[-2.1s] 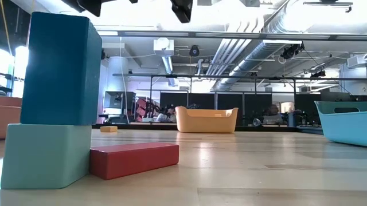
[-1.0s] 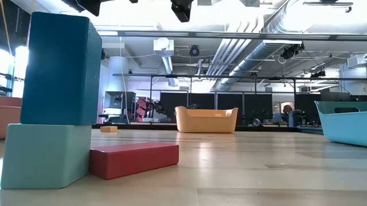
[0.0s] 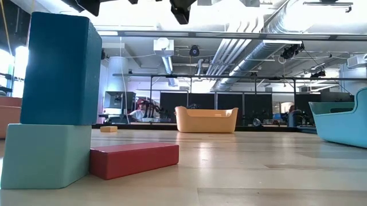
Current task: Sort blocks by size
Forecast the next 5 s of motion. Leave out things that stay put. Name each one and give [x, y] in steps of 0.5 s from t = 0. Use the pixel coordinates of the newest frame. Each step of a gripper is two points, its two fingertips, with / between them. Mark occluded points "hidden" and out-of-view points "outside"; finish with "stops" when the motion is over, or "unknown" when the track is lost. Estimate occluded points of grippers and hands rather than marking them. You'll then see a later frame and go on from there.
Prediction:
robot's right gripper: outside outside outside outside outside outside outside outside outside outside [225, 8]/[218, 22]

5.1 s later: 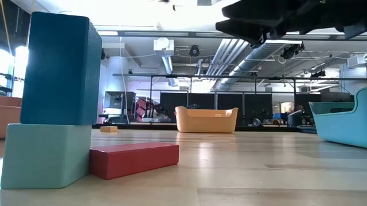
robot's left gripper: outside [13, 83]/[19, 87] outside outside outside outside [92, 61]/[86, 45] outside outside [130, 2]/outside [89, 46]/outside
robot's right gripper: [222, 14]/[217, 26] [222, 22]/[217, 33] [224, 21]/[217, 33] [224, 21]/[217, 34] [225, 26]/[219, 39] [225, 26]/[218, 39] [226, 30]/[219, 42] [233, 12]/[227, 26] outside outside outside/[273, 2]

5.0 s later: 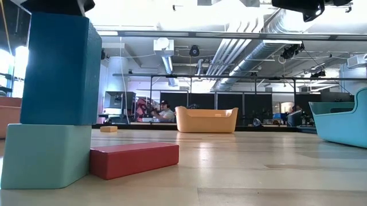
dark blue block: [61, 69] [61, 69] [92, 62] [170, 45] [201, 65] [195, 97] hidden hidden hidden hidden hidden
robot's left gripper: [89, 46]/outside [91, 72]/[32, 29] [86, 78]/[47, 53] [163, 35]/[161, 28] [206, 64]/[209, 64] [193, 96]/[195, 98] [189, 108]/[190, 110] [189, 106]/[192, 109] [209, 93]/[214, 93] [228, 84]/[233, 83] [189, 33]/[193, 23]
robot's right gripper: outside/[273, 2] outside/[273, 2] outside/[273, 2] outside/[273, 2] outside/[274, 4] [273, 2]/[266, 14] [277, 6]/[268, 18] [277, 6]/[268, 19] [282, 26]/[274, 37] [281, 39]/[274, 49] [253, 11]/[247, 24]

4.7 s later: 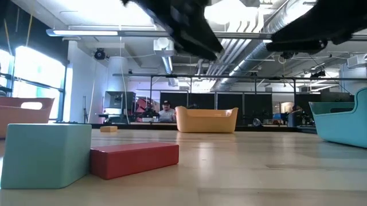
beige wooden block: hidden hidden hidden hidden hidden hidden hidden [237, 76] [214, 98] [201, 110] hidden
robot's left gripper: [216, 62]/[222, 55] [175, 37]/[179, 28] [169, 40]/[176, 32] [170, 38]/[176, 30] [169, 38]/[175, 28] [170, 46]/[175, 38] [170, 46]/[176, 38] [170, 44]/[176, 35] [172, 49]/[179, 42] [174, 53]/[181, 46] [174, 54]/[181, 46]
robot's right gripper: [269, 41]/[266, 49] outside outside outside outside/[364, 35] outside outside [203, 91]/[202, 89] [200, 92]/[205, 93] [195, 106]/[202, 109] [210, 97]/[217, 97]

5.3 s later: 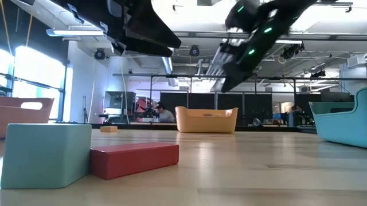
robot's left gripper: [172, 54]/[179, 45] [175, 52]/[184, 44] [178, 52]/[187, 44] [180, 62]/[189, 55] [183, 61]/[192, 54] [183, 61]/[192, 54] [184, 60]/[193, 53] [208, 54]/[216, 43] outside outside outside
robot's right gripper: [222, 91]/[227, 88] [283, 27]/[272, 37] outside outside outside outside outside [311, 17]/[296, 19] outside outside outside

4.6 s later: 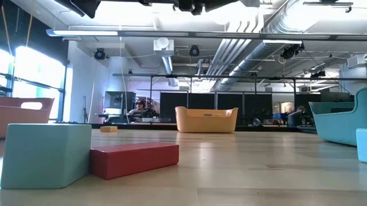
robot's left gripper: outside outside [256, 7]/[262, 2] [105, 68]/[107, 70] [6, 85]/[6, 89] outside [21, 81]/[26, 87] [112, 39]/[120, 28] [169, 71]/[177, 59] [209, 78]/[217, 69] [223, 50]/[233, 39]
robot's right gripper: outside outside [276, 13]/[261, 20] [278, 22]/[262, 29] [279, 24]/[263, 30] [279, 25]/[263, 31] [277, 27]/[261, 32] [282, 30]/[264, 37] [272, 34]/[256, 41] [333, 38]/[301, 51] outside/[348, 46]

